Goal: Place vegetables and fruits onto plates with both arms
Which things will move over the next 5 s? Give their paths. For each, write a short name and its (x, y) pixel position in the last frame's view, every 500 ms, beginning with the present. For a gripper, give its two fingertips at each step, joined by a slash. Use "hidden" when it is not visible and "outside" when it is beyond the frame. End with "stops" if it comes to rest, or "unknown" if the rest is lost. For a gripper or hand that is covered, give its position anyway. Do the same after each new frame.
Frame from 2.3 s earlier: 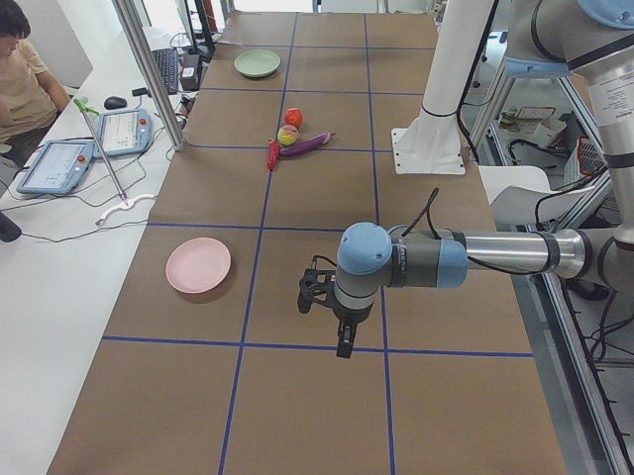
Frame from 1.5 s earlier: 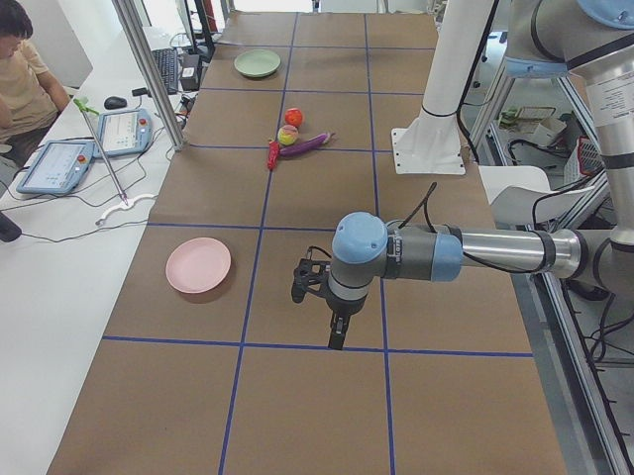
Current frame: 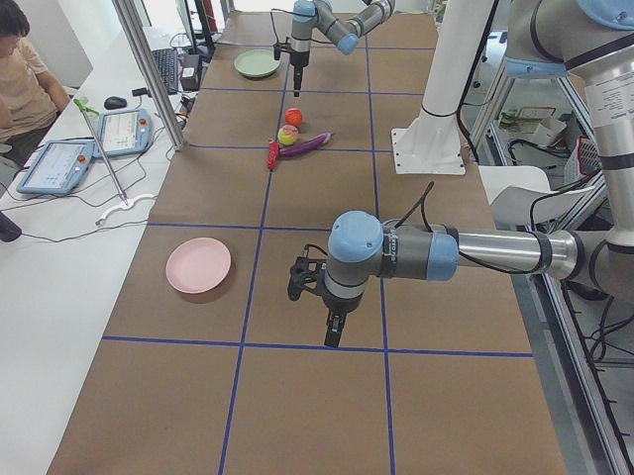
red round fruit: (293, 117) (293, 117) (293, 117) (292, 116) (289, 114) (274, 93) (260, 69) stops
robot's right gripper: (296, 98)/(296, 88) (288, 114)/(289, 101) (290, 120)/(290, 107) (291, 125)/(292, 111) (289, 125)/(290, 113) (271, 101)/(271, 90) (258, 74)/(255, 65) (261, 70)/(258, 62) (260, 68)/(257, 59) (257, 87)/(259, 79) (267, 118)/(271, 108)

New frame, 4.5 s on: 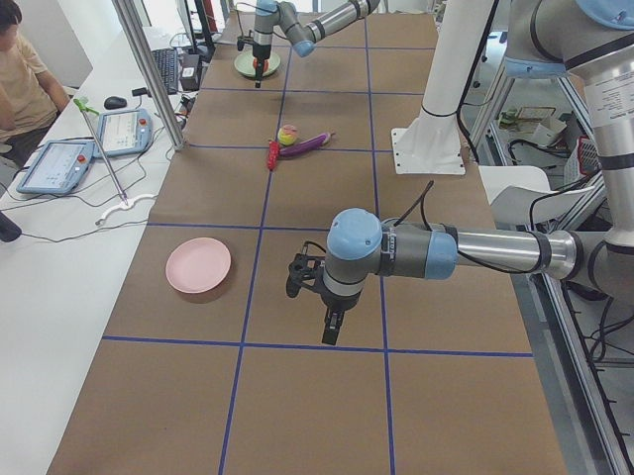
yellow-pink peach: (287, 135) (287, 135) (287, 135) (287, 135) (286, 135) (285, 135) (274, 104) (262, 73) (250, 42) (253, 47) (257, 54)
robot's right gripper: (257, 89)/(259, 80) (268, 119)/(272, 108) (278, 135)/(283, 123) (284, 139)/(288, 125) (286, 140)/(290, 127) (285, 139)/(288, 128) (268, 118)/(269, 107) (255, 82)/(254, 72) (252, 46)/(249, 38) (261, 46)/(259, 40) (259, 57)/(258, 50)

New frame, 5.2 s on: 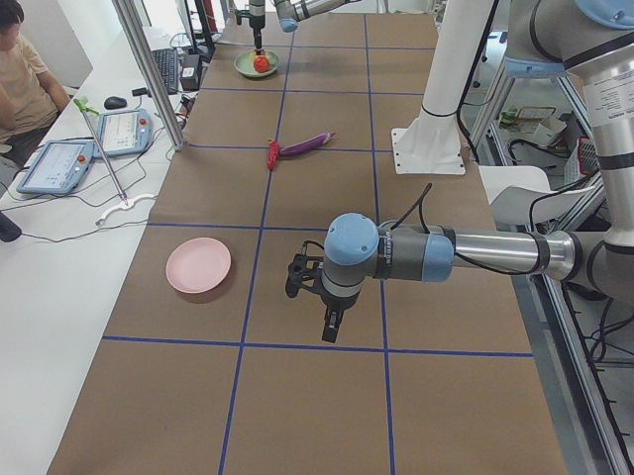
robot's left gripper: (329, 335)/(337, 300) (329, 335)/(337, 300) (322, 332)/(330, 297) (281, 301)/(295, 269) (264, 248)/(273, 221) (279, 202)/(282, 179) (299, 168)/(300, 149) (299, 156)/(296, 140) (297, 154)/(294, 140) (299, 158)/(295, 145) (297, 154)/(296, 148)
robot's right gripper: (258, 57)/(257, 49) (265, 35)/(263, 26) (301, 10)/(299, 1) (319, 5)/outside stops

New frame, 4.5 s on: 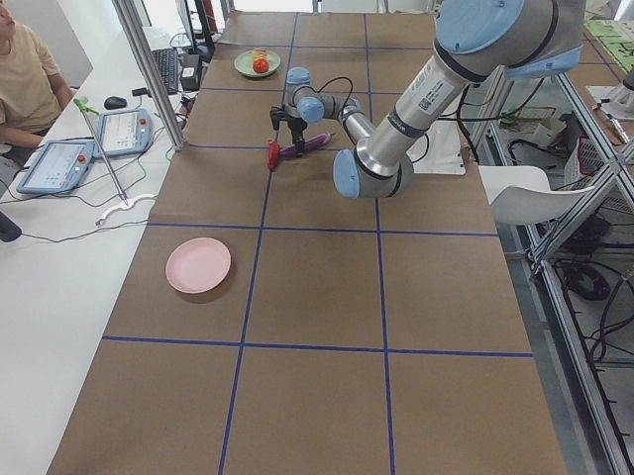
purple eggplant: (305, 145) (296, 144) (287, 144) (279, 143) (240, 191) (209, 233) (197, 260) (189, 275) (191, 273) stops
robot's left gripper: (299, 158)/(295, 145) (297, 154)/(296, 148) (291, 143)/(290, 136) (266, 150)/(267, 144) (223, 191)/(227, 185) (187, 242)/(194, 236) (175, 264)/(184, 257) (177, 245)/(192, 228) (214, 201)/(223, 185) (257, 167)/(254, 151) (279, 157)/(266, 143)

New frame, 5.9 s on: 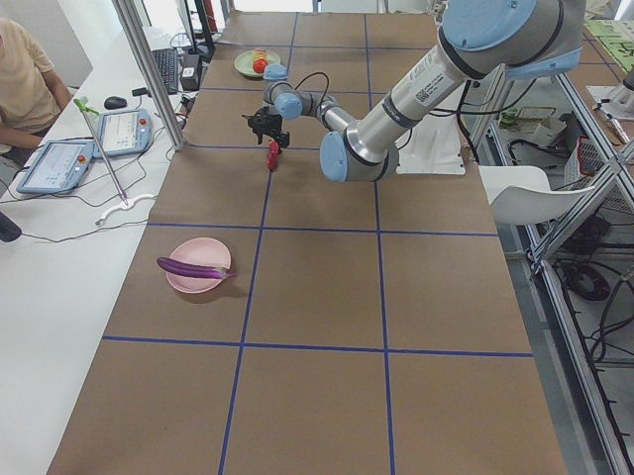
purple eggplant: (194, 269) (194, 269) (194, 269) (194, 269) (194, 269) (194, 269) (193, 273) (192, 278) (190, 284) stops
red chili pepper: (272, 154) (269, 151) (266, 148) (260, 156) (249, 185) (239, 215) (226, 232) (212, 243) (199, 253) (199, 257) (200, 261)
pink plate: (198, 265) (198, 265) (198, 265) (198, 265) (198, 265) (198, 265) (197, 269) (195, 274) (193, 280) stops
robot's left gripper: (279, 154)/(261, 145) (280, 157)/(263, 148) (276, 155)/(267, 150) (264, 147)/(259, 143) (252, 161)/(252, 156) (237, 209)/(242, 204) (214, 249)/(220, 244) (200, 248)/(206, 243) (193, 258)/(198, 251) (189, 257)/(203, 236) (196, 258)/(209, 231)

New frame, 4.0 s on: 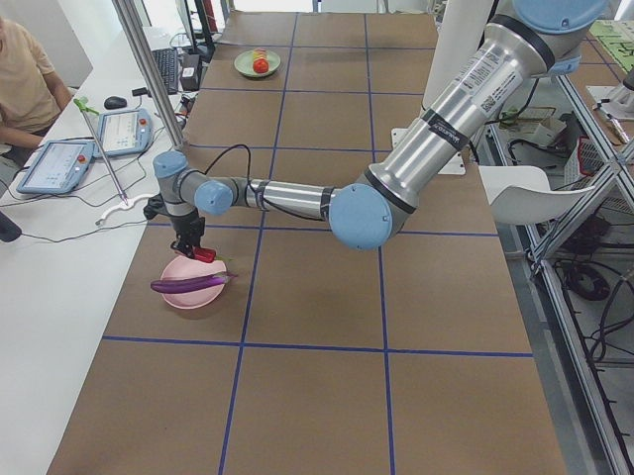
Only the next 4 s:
robot's left gripper: (193, 258)/(198, 252) (189, 256)/(203, 236) (198, 259)/(211, 232) (241, 298)/(256, 267) (264, 330)/(278, 295) (274, 339)/(286, 303) (281, 338)/(293, 302) (289, 340)/(300, 304) (291, 339)/(302, 303)

